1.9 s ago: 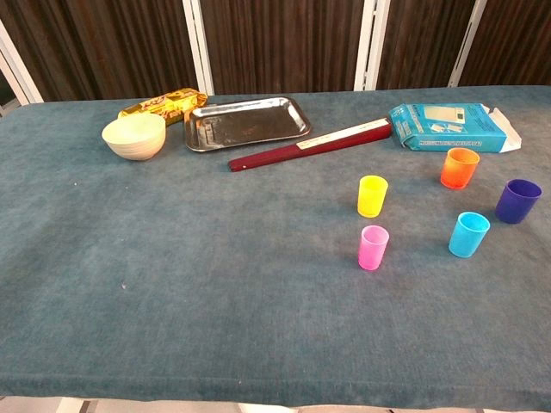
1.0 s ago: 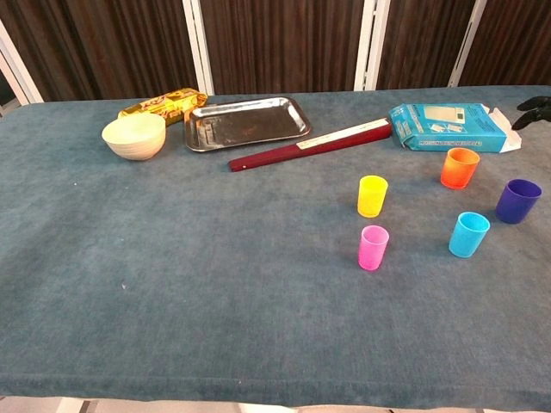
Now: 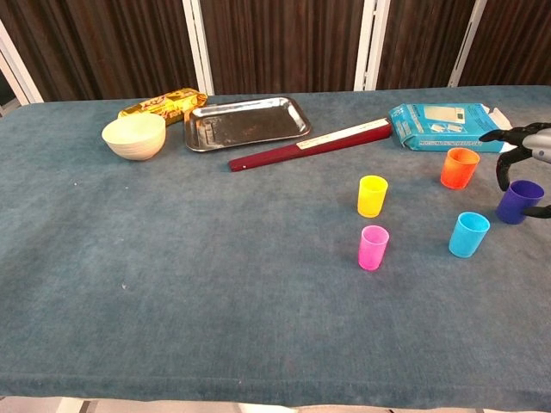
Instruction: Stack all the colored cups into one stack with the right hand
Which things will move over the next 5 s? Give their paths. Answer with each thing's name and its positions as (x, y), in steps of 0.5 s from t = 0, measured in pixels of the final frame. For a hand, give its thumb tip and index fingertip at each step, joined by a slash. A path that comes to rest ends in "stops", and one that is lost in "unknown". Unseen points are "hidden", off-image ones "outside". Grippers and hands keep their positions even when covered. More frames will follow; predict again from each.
dark purple cup: (519, 202) (514, 146) (476, 136) (466, 156) (460, 168) (460, 168) hidden (460, 168) (460, 168) (461, 166) (453, 174)
yellow cup: (372, 196) (372, 196) (372, 196) (372, 196) (372, 196) (370, 195) (368, 194) (373, 180) (449, 135) (469, 142) (454, 173)
right robot hand: (523, 212)/(504, 189) (517, 155)/(502, 132) (478, 144)/(465, 123) (477, 163)/(442, 114) (472, 186)/(420, 119) (430, 202)/(383, 148) (373, 201)/(349, 173) (375, 188)/(361, 169) (450, 143)/(436, 124) (470, 150)/(458, 132) (480, 151)/(445, 106)

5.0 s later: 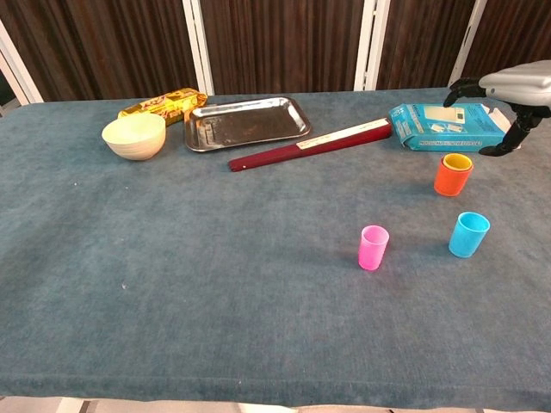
light blue cup: (468, 235) (468, 235) (468, 235) (468, 235) (470, 176) (488, 121) (478, 137) (466, 153) (454, 172) hidden (454, 172)
right robot hand: (480, 151)/(445, 106) (483, 208)/(415, 142) (489, 244)/(439, 206) (474, 244)/(453, 225) (474, 184)/(458, 163) (487, 127)/(479, 110) (478, 142)/(469, 126) (469, 155)/(454, 132) (467, 163)/(424, 102) (390, 254)/(335, 198) (384, 257)/(355, 231)

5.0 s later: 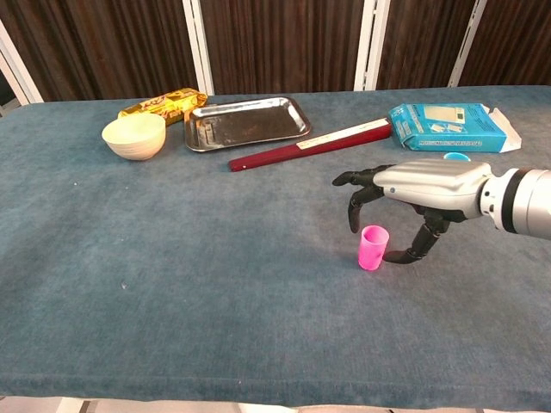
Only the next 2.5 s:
pink cup: (373, 248) (378, 213) (432, 149) (474, 131) (463, 145) (454, 171)
right robot hand: (384, 257)/(355, 231) (386, 222)/(366, 199) (437, 156)/(426, 134) (478, 137)/(470, 118) (467, 150)/(459, 129) (467, 153)/(439, 112)

